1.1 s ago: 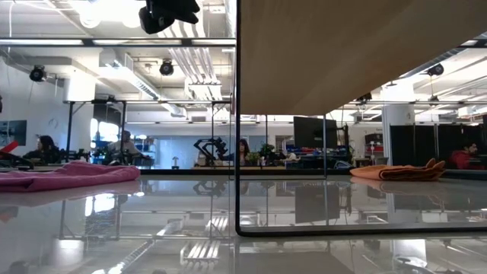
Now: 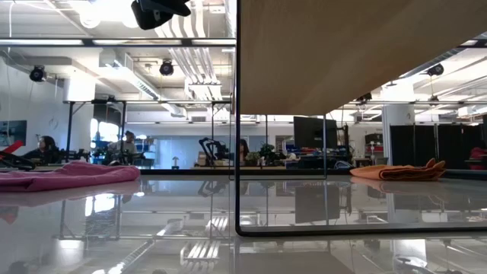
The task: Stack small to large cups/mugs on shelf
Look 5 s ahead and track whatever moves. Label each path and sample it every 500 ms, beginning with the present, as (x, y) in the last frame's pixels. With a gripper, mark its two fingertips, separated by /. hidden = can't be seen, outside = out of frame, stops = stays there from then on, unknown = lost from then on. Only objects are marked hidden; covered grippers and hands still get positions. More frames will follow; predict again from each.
robot's left gripper: (189, 7)/outside outside outside outside outside outside outside outside outside outside outside
robot's right gripper: outside outside outside outside outside outside outside outside outside (413, 4)/(406, 15) (402, 33)/(396, 43)

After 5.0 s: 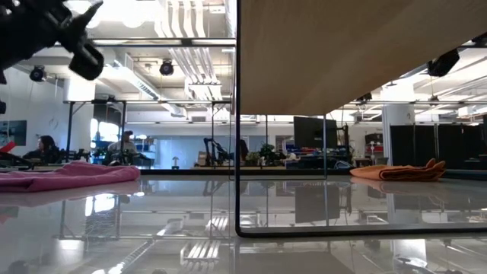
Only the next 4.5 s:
robot's left gripper: outside (104, 17)/(95, 5) (108, 24)/(100, 12) (109, 27)/(102, 16) stops
robot's right gripper: (402, 33)/(396, 43) (395, 59)/(391, 68) (390, 104)/(393, 108) stops

